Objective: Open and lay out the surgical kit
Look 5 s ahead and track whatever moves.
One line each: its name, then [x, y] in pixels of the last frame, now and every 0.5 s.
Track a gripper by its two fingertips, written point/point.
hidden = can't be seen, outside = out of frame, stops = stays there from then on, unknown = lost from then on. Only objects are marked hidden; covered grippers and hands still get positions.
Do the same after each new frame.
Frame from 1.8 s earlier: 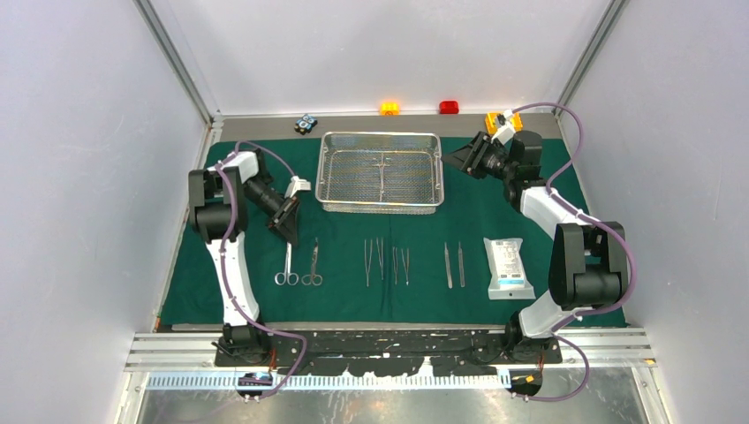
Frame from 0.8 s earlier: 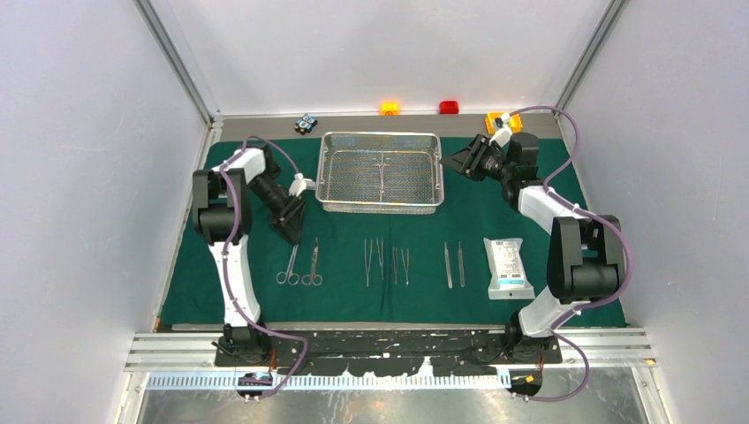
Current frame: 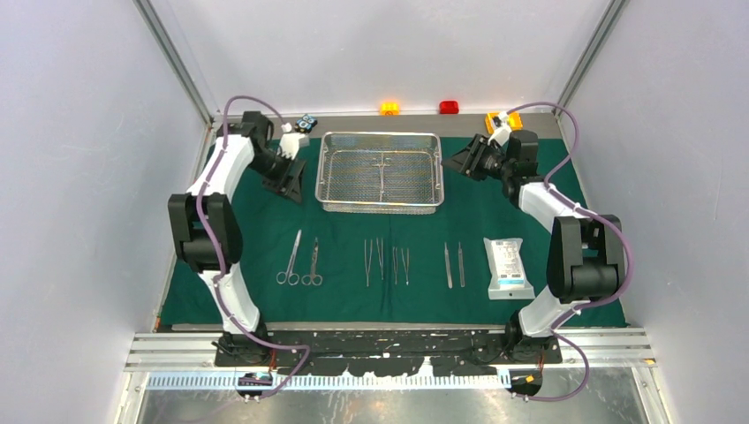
ring-handled steel forceps: [374, 162] [374, 162] [374, 162] [373, 162] [372, 162] [371, 162] [370, 163] [365, 171] [361, 178] stops
robot's left gripper: [290, 199]/[303, 203] [315, 162]/[330, 166] [350, 145]/[363, 143] [363, 150]/[375, 144] [371, 153]/[381, 147] [373, 158]/[383, 153] [373, 159]/[382, 156] [366, 165]/[375, 162] [352, 174]/[361, 173] [349, 161]/[362, 161] [346, 159]/[358, 158]
robot's right gripper: [444, 163]/[450, 166] [394, 153]/[405, 149] [392, 176]/[403, 171] [387, 171]/[397, 168] [384, 171]/[393, 168] [383, 171]/[392, 168] [383, 171]/[392, 168] [390, 174]/[397, 172] [394, 176]/[402, 174] [382, 179]/[389, 175] [367, 186]/[375, 180]

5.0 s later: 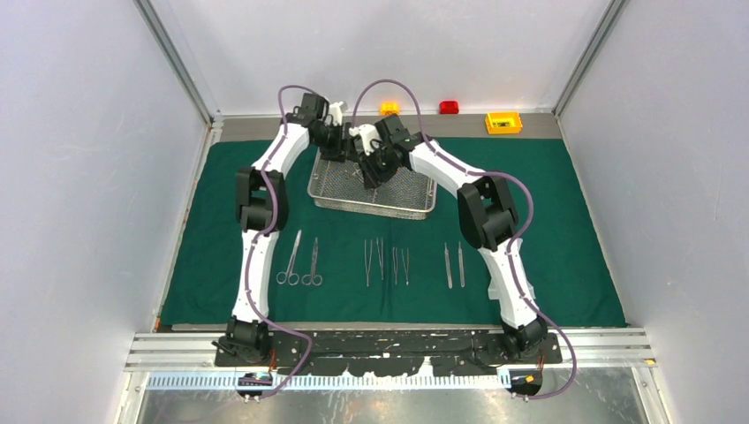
robot's left gripper: [346, 161]/[358, 160] [348, 167]/[360, 166] [350, 168]/[360, 166] [356, 169]/[365, 166] [363, 170]/[370, 166] [359, 168]/[368, 164] [358, 167]/[367, 163] [355, 166]/[365, 164] [351, 160]/[361, 159] [353, 160]/[362, 159] [359, 164]/[364, 163]

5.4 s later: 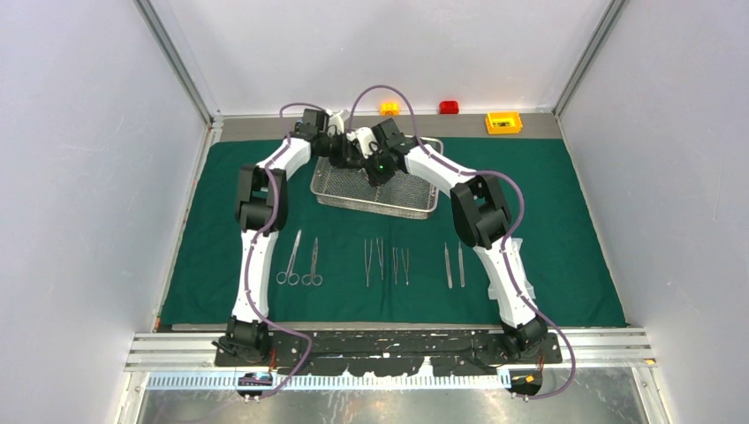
robot's left gripper: [364, 168]/[368, 167] [368, 166]/[370, 165] [374, 177]/[375, 176] [351, 156]/[358, 156] [344, 166]/[353, 167] [346, 171]/[353, 172] [343, 169]/[351, 169] stops

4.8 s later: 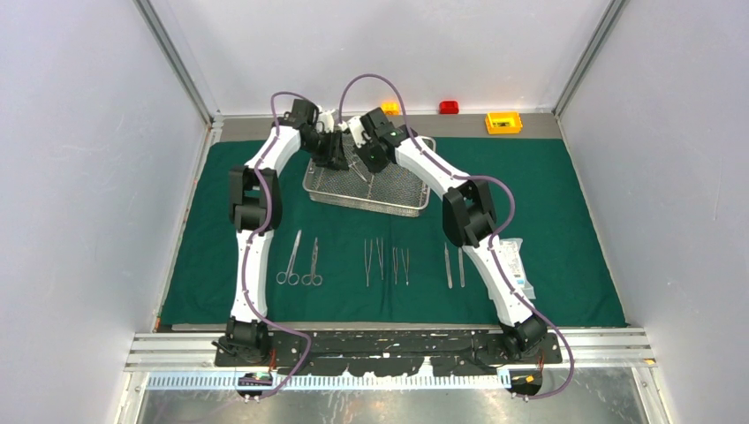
robot's left gripper: [340, 169]/[348, 168] [340, 169]/[347, 168] [339, 169]/[346, 168] [338, 166]/[345, 165] [337, 159]/[345, 157] [345, 169]/[357, 168] [362, 172]/[376, 173] [363, 176]/[372, 176] [363, 174]/[366, 174] [363, 173]/[364, 173] [356, 175]/[357, 175]
robot's right gripper: [369, 170]/[369, 170] [362, 177]/[367, 172] [361, 179]/[361, 178] [368, 166]/[368, 166] [371, 171]/[378, 165] [377, 162]/[386, 157] [409, 149]/[419, 144] [425, 163]/[435, 159] stops

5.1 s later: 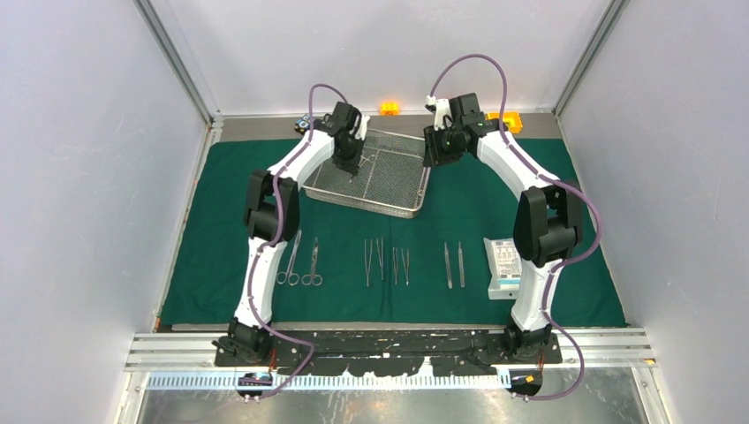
ring-handled steel forceps: [359, 165] [364, 159] [371, 167] [374, 180] [376, 181] [379, 180] [382, 178] [394, 170] hidden hidden hidden
robot's left gripper: [355, 173]/[356, 173] [355, 167]/[356, 167] [355, 180]/[355, 180] [353, 196]/[353, 196] [355, 195]/[355, 195] [355, 195]/[355, 195] [344, 179]/[355, 186] [364, 179]/[372, 162] [391, 186]/[394, 164] [396, 182]/[397, 174] [403, 185]/[404, 180]
robot's right gripper: [425, 164]/[433, 162] [424, 164]/[431, 162] [402, 165]/[415, 162] [384, 165]/[393, 168] [369, 181]/[375, 184] [370, 181]/[370, 181] [380, 177]/[380, 177] [396, 165]/[396, 165] [387, 175]/[387, 175] [386, 180]/[386, 180] [389, 182]/[389, 182]

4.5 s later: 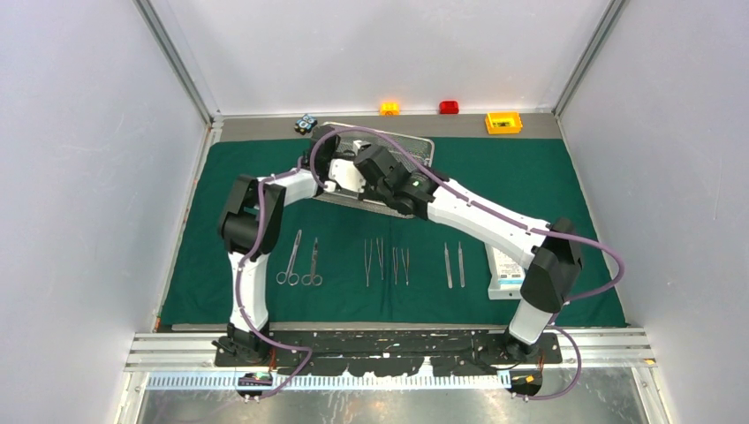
ring-handled steel forceps: hidden hidden hidden hidden hidden hidden [346, 240] [340, 251] [334, 260] stops
robot's left gripper: [397, 182]/[398, 175] [403, 185]/[403, 180] [404, 188]/[404, 182] [404, 190]/[405, 185] [404, 186]/[404, 186] [403, 185]/[403, 185] [372, 213]/[372, 213] [343, 249]/[343, 249] [338, 268]/[338, 268] [342, 253]/[342, 253] [343, 256]/[343, 256]
robot's right gripper: [386, 180]/[386, 180] [389, 182]/[389, 182] [389, 184]/[389, 184] [389, 185]/[389, 185] [388, 191]/[389, 186] [385, 210]/[390, 193] [405, 208]/[412, 193] [417, 215]/[425, 201] [423, 219]/[432, 206] stops

